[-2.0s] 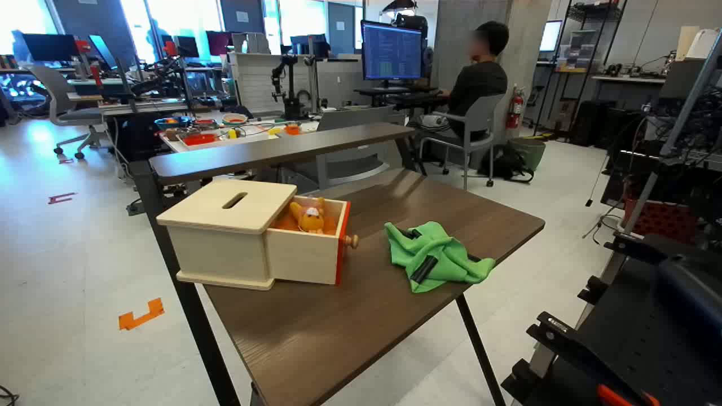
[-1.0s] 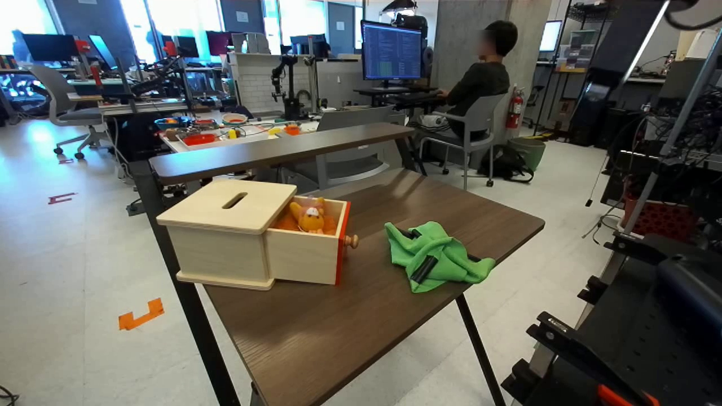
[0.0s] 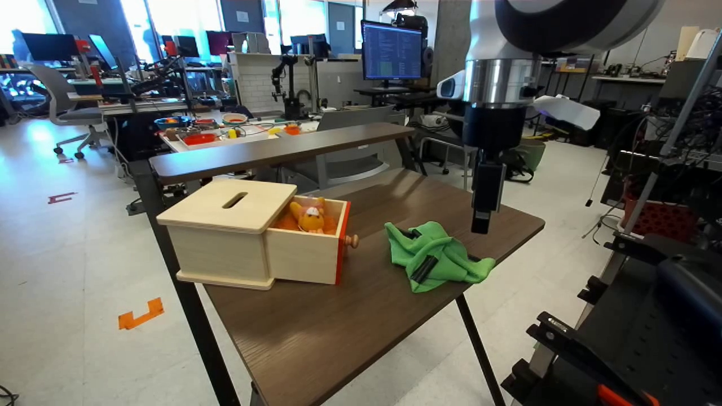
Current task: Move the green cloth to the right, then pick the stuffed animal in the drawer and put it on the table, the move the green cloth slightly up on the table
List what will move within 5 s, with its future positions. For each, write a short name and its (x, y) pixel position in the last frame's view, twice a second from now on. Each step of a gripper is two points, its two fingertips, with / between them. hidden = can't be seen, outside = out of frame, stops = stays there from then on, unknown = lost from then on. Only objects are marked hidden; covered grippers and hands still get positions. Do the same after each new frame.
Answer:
green cloth: (435, 256) (435, 256) (435, 256) (435, 255) (433, 251) (446, 217) (474, 170) (479, 173) (459, 207) (432, 222) (429, 220)
gripper: (478, 208)/(480, 232) (462, 220)/(465, 247) (445, 242)/(444, 266) (441, 253)/(440, 261) (441, 248)/(441, 249) (456, 197)/(456, 198) (490, 133)/(490, 133) (494, 140)/(494, 140) (459, 190)/(458, 190) (411, 221)/(409, 222) (413, 213)/(403, 218)

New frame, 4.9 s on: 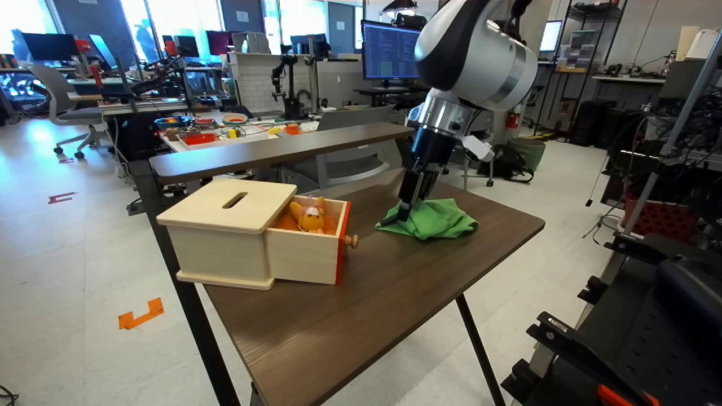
orange stuffed animal: (310, 218) (310, 218) (310, 218) (310, 218) (310, 218) (310, 218) (310, 218) (306, 219) (309, 210) (316, 196) (324, 182)
gripper: (411, 216)/(402, 221) (427, 177)/(416, 180) (383, 154)/(376, 163) (338, 186)/(326, 209) (336, 192)/(321, 215) (337, 193)/(323, 218) (334, 197)/(319, 222) (322, 207)/(310, 228) (314, 220)/(310, 226) (313, 220)/(312, 222) (329, 192)/(328, 194)

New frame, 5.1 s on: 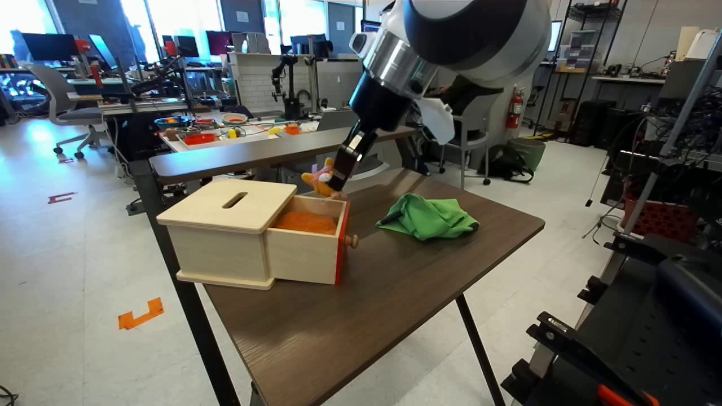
green cloth: (428, 218) (428, 218) (428, 218) (428, 218) (427, 217) (426, 216) (425, 215) (421, 212) (410, 205) (400, 198) (394, 194)
orange stuffed animal: (325, 180) (359, 192) (383, 212) (386, 232) stops
gripper: (334, 187)/(333, 189) (375, 182)/(374, 183) (393, 215)/(392, 217) (397, 222)/(391, 232) (417, 189)/(405, 206) (455, 195)/(442, 211) (455, 223)/(442, 239) (445, 222)/(430, 235) (434, 216)/(417, 225) (423, 208)/(406, 217) (420, 196)/(402, 203)

